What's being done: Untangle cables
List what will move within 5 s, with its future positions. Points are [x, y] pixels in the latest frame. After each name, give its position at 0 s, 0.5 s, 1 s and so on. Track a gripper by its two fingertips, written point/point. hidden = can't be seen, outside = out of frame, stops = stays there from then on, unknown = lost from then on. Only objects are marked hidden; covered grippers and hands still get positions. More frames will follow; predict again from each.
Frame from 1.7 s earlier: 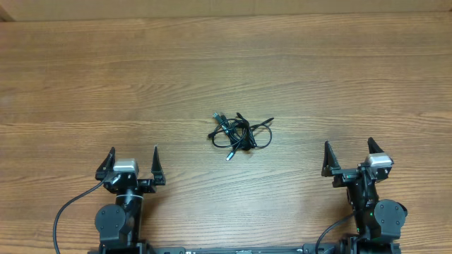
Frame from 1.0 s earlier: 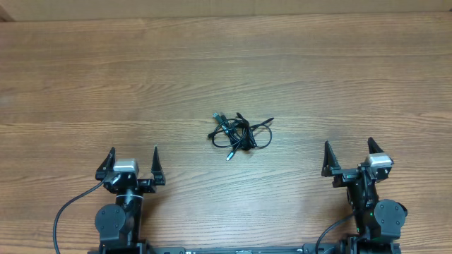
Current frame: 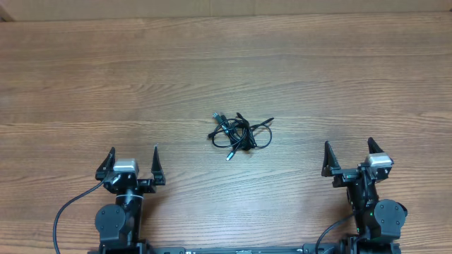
robot's left gripper: [116, 148]/[155, 148] [116, 148]/[155, 148] [116, 148]/[155, 148] [116, 148]/[155, 148] [116, 148]/[155, 148] [116, 148]/[155, 148] [121, 148]/[157, 147] [134, 156]/[168, 157] [126, 150]/[164, 150] [126, 131]/[164, 128] [178, 114]/[211, 128]

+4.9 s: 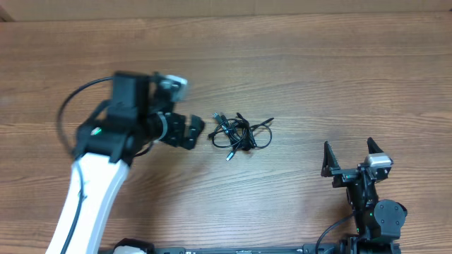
tangled black cable bundle: [240, 134] [240, 134] [240, 134] [242, 135] [244, 136] [246, 136] [247, 137] stops
robot's left gripper: [168, 113]/[202, 125] [199, 114]/[226, 132] [215, 104]/[237, 128] [222, 105]/[240, 131] [232, 104]/[249, 130] [236, 106]/[252, 133] [240, 109]/[255, 138] [240, 117]/[254, 144] [245, 116]/[258, 144] [247, 119]/[259, 144] [250, 125]/[256, 138]

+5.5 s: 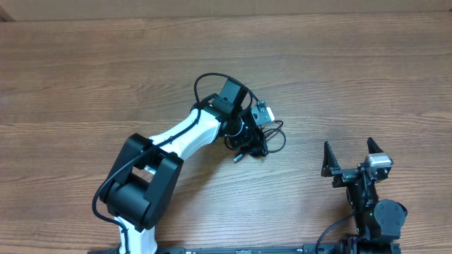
tangled black cable bundle: [252, 138] [254, 139] [257, 142] [267, 137] [270, 127] [265, 99] [263, 77] [265, 68] [275, 68] [298, 82] [302, 84]
robot's left gripper: [252, 128]/[256, 138] [255, 134]/[255, 134] [257, 138]/[257, 138] [266, 133]/[266, 133] [269, 123]/[269, 123] [253, 91]/[253, 91] [247, 68]/[247, 68] [249, 57]/[249, 57] [254, 58]/[254, 58] [286, 79]/[286, 79] [288, 82]/[289, 82]
robot's right gripper: [327, 142]/[366, 138] [327, 142]/[366, 138] [327, 142]/[366, 138] [327, 142]/[366, 138] [328, 142]/[366, 138] [330, 140]/[359, 136] [324, 138]/[347, 130] [304, 125]/[313, 114] [309, 121]/[306, 114] [297, 125]/[294, 119] [300, 118]/[298, 112]

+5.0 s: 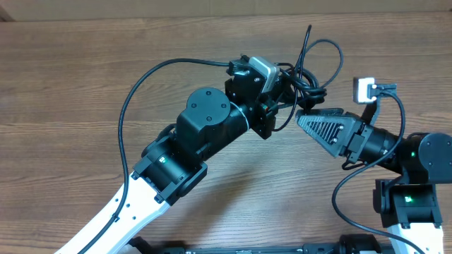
tangled black cable bundle: [302, 84] [311, 87] [314, 87] [308, 83] [307, 82] [310, 83] [315, 83] [315, 86] [311, 84] [315, 86] [308, 78]
robot's left gripper: [288, 82]/[289, 82] [299, 94]/[299, 94] [299, 93]/[299, 94] [292, 90]/[292, 90] [295, 92]/[295, 92] [300, 89]/[301, 89] [306, 91]/[307, 91] [302, 90]/[302, 90] [305, 91]/[305, 91] [309, 91]/[309, 91] [297, 74]/[297, 74]
robot's right gripper: [300, 118]/[298, 112] [309, 105]/[308, 101] [308, 100]/[308, 98] [311, 97]/[310, 95] [317, 90]/[317, 89] [316, 91]/[316, 91] [316, 92]/[316, 92] [319, 88]/[319, 87] [321, 85]/[320, 86] [315, 94]/[315, 94] [307, 105]/[307, 105]

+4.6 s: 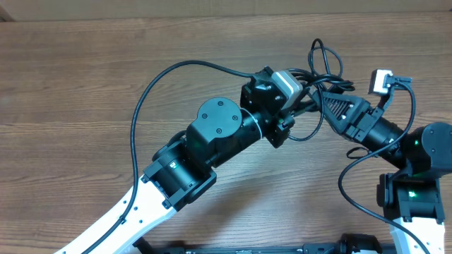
tangled black cable bundle: [316, 87] [306, 76] [286, 61] [271, 49] [220, 29] [212, 33] [232, 54] [265, 87] [279, 103] [283, 109] [286, 113]
robot's left gripper: [307, 88]/[307, 89] [294, 72]/[295, 72] [271, 55]/[271, 55] [255, 42]/[255, 42] [198, 18]/[198, 18] [194, 27]/[195, 27] [216, 51]/[216, 51] [259, 78]/[260, 79] [272, 91]/[272, 92] [265, 89]/[266, 90] [265, 97]/[265, 97]
robot's right gripper: [313, 96]/[313, 96] [306, 107]/[306, 107] [301, 123]/[301, 123] [299, 130]/[299, 130] [298, 137]/[298, 137] [298, 137]/[298, 136] [299, 124]/[296, 122] [299, 127]/[297, 123] [299, 128]/[297, 124] [302, 120]/[300, 115] [312, 126]/[311, 111]

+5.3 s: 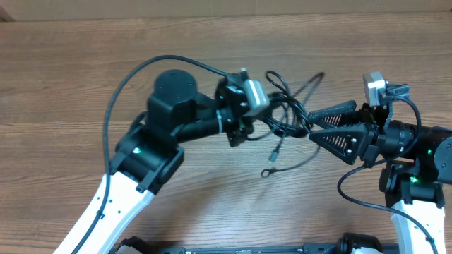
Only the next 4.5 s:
tangled black cable bundle: [288, 116] [297, 118] [301, 114] [312, 108] [313, 109] [313, 108] [309, 110] [307, 111] [303, 110] [299, 111]
robot's left gripper: [280, 103]/[280, 103] [292, 104]/[293, 104] [285, 83]/[298, 117] [260, 91]/[277, 127] [257, 99]/[273, 136] [254, 102]/[269, 139] [264, 105]/[268, 115] [268, 110]/[268, 110] [242, 116]/[242, 116] [225, 135]/[225, 135]
robot's right gripper: [311, 132]/[309, 116] [310, 129]/[309, 124] [315, 124]/[315, 124] [331, 116]/[331, 116] [331, 116]/[331, 116] [331, 118]/[331, 117] [325, 121]/[325, 121] [325, 121]/[325, 121] [324, 115]/[324, 115] [324, 114]/[324, 114]

